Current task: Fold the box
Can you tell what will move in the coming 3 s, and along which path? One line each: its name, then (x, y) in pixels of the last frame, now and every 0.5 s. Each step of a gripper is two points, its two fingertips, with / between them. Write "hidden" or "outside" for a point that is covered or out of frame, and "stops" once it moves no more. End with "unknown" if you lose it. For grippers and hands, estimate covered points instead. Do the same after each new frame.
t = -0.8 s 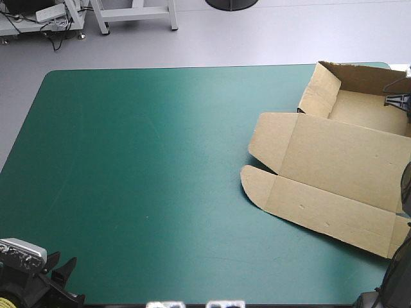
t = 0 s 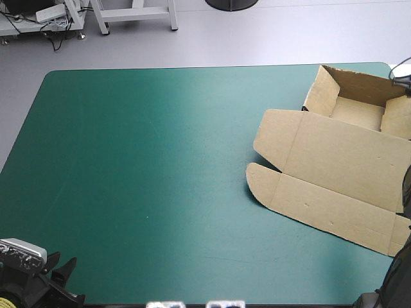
left gripper: (59, 252)/(76, 258) (61, 251)/(76, 257) (62, 250)/(75, 256) (69, 251)/(80, 257) (82, 254)/(91, 259) (87, 253)/(94, 257) (87, 253)/(94, 257)

